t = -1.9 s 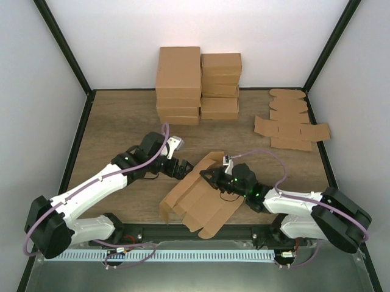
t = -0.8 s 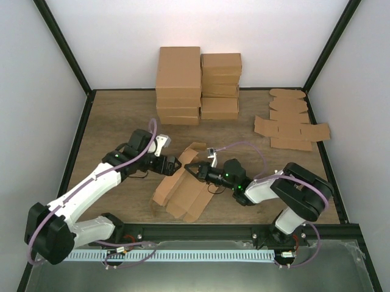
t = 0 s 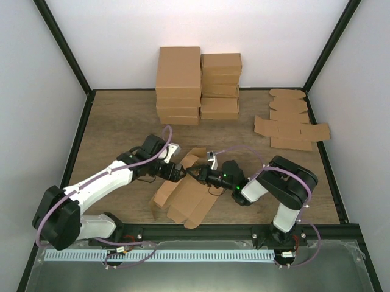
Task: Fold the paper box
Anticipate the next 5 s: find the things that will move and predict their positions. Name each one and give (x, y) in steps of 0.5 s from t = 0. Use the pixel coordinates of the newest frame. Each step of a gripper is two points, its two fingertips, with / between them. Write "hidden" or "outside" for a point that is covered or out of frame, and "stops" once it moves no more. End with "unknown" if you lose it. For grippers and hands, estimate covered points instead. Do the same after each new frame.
brown cardboard box blank: (187, 189) (187, 189) (187, 189) (189, 190) (190, 190) (190, 191) (190, 191) (191, 192) (194, 197) (198, 201) (199, 204)
robot's left gripper: (172, 169)/(186, 174) (174, 172)/(187, 177) (175, 172)/(185, 177) (175, 173)/(185, 178) (176, 173)/(185, 178) (176, 173)/(186, 178) (177, 174)/(187, 179) (178, 175)/(188, 180) (182, 178)/(191, 185) (187, 183)/(196, 190) (189, 186)/(197, 193)
robot's right gripper: (187, 169)/(187, 169) (187, 169)/(187, 169) (187, 170)/(187, 170) (188, 169)/(189, 171) (193, 166)/(197, 169) (205, 164)/(210, 166) (200, 152)/(200, 152) (196, 161)/(197, 161) (197, 165)/(197, 165) (200, 170)/(200, 170) (201, 173)/(202, 173)

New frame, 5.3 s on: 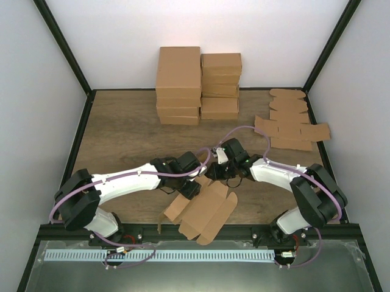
brown cardboard box blank: (199, 204) (199, 206) (198, 208) (196, 211) stops
robot's right gripper: (205, 175)/(206, 175) (204, 177)/(206, 177) (204, 178)/(205, 178) (203, 182)/(203, 182) (207, 184)/(208, 184) (213, 182)/(215, 182) (207, 189)/(208, 189) (206, 186)/(208, 186) (213, 174)/(224, 170) (212, 174)/(225, 168) (213, 170)/(215, 169)

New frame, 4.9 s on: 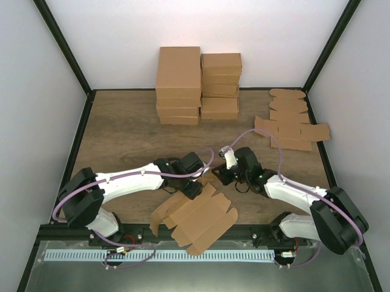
brown cardboard box blank: (195, 213) (193, 216) (192, 222) (190, 216) (186, 203) (184, 201) (183, 198) stops
robot's left gripper: (192, 185)/(200, 193) (193, 186)/(202, 193) (194, 185)/(205, 194) (190, 173)/(207, 185) (160, 147)/(176, 149) (152, 150)/(166, 151) (158, 163)/(168, 163) (162, 166)/(169, 165) (168, 170)/(174, 169) (173, 175)/(178, 176) (175, 174)/(181, 175)
robot's right gripper: (212, 170)/(215, 169) (213, 177)/(213, 176) (215, 183)/(216, 183) (216, 177)/(217, 176) (210, 168)/(211, 167) (206, 161)/(207, 160) (203, 161)/(204, 161) (201, 162)/(202, 161) (200, 161)/(201, 161) (198, 162)/(199, 161) (198, 168)/(199, 167)

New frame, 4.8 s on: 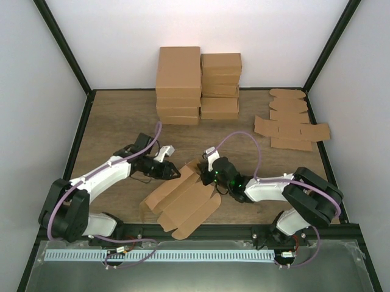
brown cardboard box blank: (182, 199) (180, 201) (177, 202) (174, 205) (171, 207) (171, 199) (180, 185) (182, 182) (181, 185) (184, 187) (190, 188)
robot's left gripper: (174, 175)/(180, 175) (176, 175)/(182, 175) (177, 176)/(183, 176) (177, 176)/(183, 176) (176, 176)/(182, 176) (173, 172)/(185, 173) (175, 160)/(190, 167) (172, 153)/(185, 161) (169, 156)/(181, 164) (169, 160)/(178, 166) (179, 166)/(187, 171)
robot's right gripper: (198, 165)/(199, 164) (199, 169)/(200, 168) (200, 171)/(200, 170) (197, 172)/(198, 172) (192, 177)/(193, 177) (193, 172)/(194, 172) (210, 153)/(210, 152) (207, 151)/(208, 151) stops

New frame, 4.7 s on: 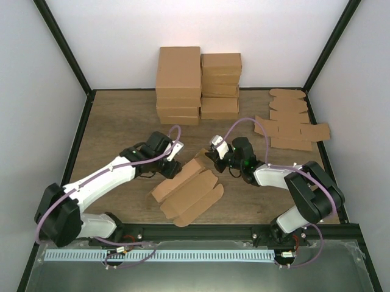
brown cardboard box blank: (187, 189) (192, 188) (198, 187) (201, 187) stops
robot's left gripper: (172, 164)/(181, 170) (181, 166)/(190, 170) (175, 162)/(187, 166) (170, 164)/(186, 170) (173, 172)/(187, 178) (177, 179)/(190, 185) (178, 178)/(189, 183) (179, 178)/(190, 183) (178, 176)/(191, 182) (168, 165)/(184, 170) (177, 175)/(187, 179)

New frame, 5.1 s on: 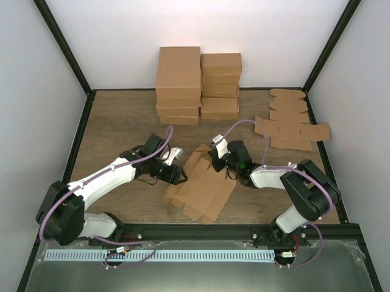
brown cardboard box blank: (200, 184) (203, 185) (200, 185) (198, 184) (197, 185) (200, 186) (201, 186) (201, 186) (202, 187) (202, 190) (202, 194)
robot's left gripper: (178, 176)/(187, 179) (181, 179)/(188, 181) (179, 174)/(188, 177) (180, 173)/(190, 177) (180, 176)/(189, 181) (181, 176)/(190, 182) (182, 176)/(191, 182) (182, 176)/(191, 182) (183, 176)/(192, 182) (184, 177)/(193, 183) (184, 179)/(192, 186)
robot's right gripper: (208, 152)/(209, 151) (209, 153)/(209, 153) (207, 156)/(208, 156) (206, 160)/(206, 160) (202, 165)/(204, 164) (201, 164)/(211, 161) (225, 147)/(234, 148) (212, 146)/(215, 147) (208, 157)/(210, 157) (211, 163)/(213, 162) (212, 166)/(214, 165)

